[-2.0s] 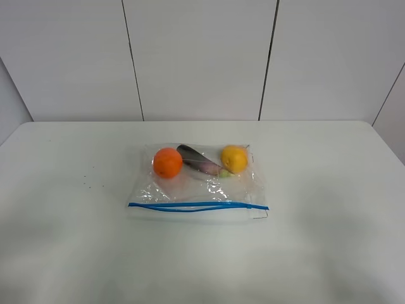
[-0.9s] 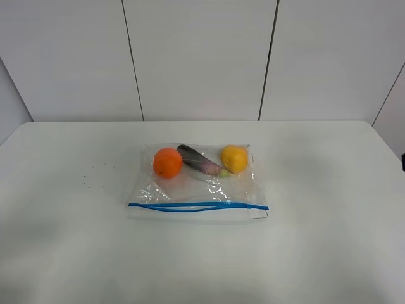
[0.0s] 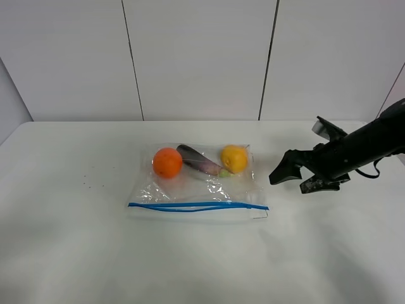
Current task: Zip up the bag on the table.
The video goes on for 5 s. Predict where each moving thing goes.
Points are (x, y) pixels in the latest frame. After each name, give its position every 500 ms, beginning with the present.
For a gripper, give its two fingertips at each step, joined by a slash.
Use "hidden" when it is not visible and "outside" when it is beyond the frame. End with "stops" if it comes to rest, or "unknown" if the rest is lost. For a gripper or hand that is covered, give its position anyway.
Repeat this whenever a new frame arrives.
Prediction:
clear plastic bag of produce with blue zipper: (197, 178) (197, 178) (197, 178) (197, 177) (194, 174) (192, 175) (191, 173) (192, 163) stops
right gripper: (270, 182)/(301, 191) (249, 189)/(270, 200) (243, 192)/(260, 202) (243, 192)/(252, 200) (246, 194)/(249, 198) (244, 192)/(245, 196) (242, 188)/(244, 191) (244, 173)/(245, 177) (244, 172)/(245, 176) stops

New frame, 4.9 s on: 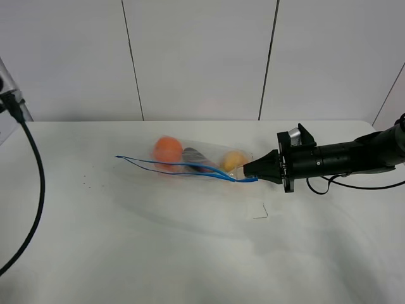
left gripper: outside (104, 41)/(122, 86) (225, 128)/(218, 174) (242, 157)/(241, 196) (251, 173)/(246, 208) (234, 163)/(234, 190) (237, 164)/(237, 183) (242, 171)/(242, 182) (243, 175)/(242, 180) (225, 177)/(225, 181) (187, 158)/(187, 163)

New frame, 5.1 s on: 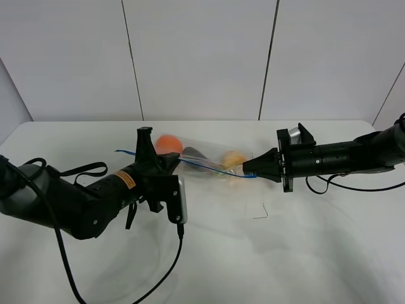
left gripper: (180, 155)/(180, 159) (144, 145)/(143, 149) (124, 145)/(126, 151) (116, 149)/(120, 161) (93, 148)/(106, 167) (97, 158)/(85, 153) (95, 163)/(84, 153) (92, 167)/(84, 154) (46, 182)/(6, 184) (49, 195)/(12, 198) (30, 238)/(0, 238)

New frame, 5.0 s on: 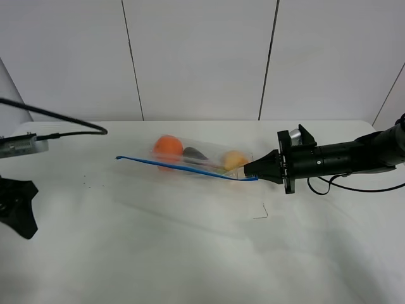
clear plastic bag of produce with blue zipper: (193, 158) (193, 158) (193, 158) (193, 158) (193, 158) (193, 158) (193, 159) (194, 170) (194, 182) (194, 186) (194, 186)
right gripper: (244, 170)/(244, 174) (244, 170)/(244, 174) (244, 170)/(244, 174) (244, 170)/(244, 174) (244, 170)/(244, 174) (244, 170)/(244, 174) (243, 169)/(245, 175) (247, 159)/(263, 184) (301, 158)/(335, 162) (336, 177)/(381, 173) (378, 264)/(404, 260)

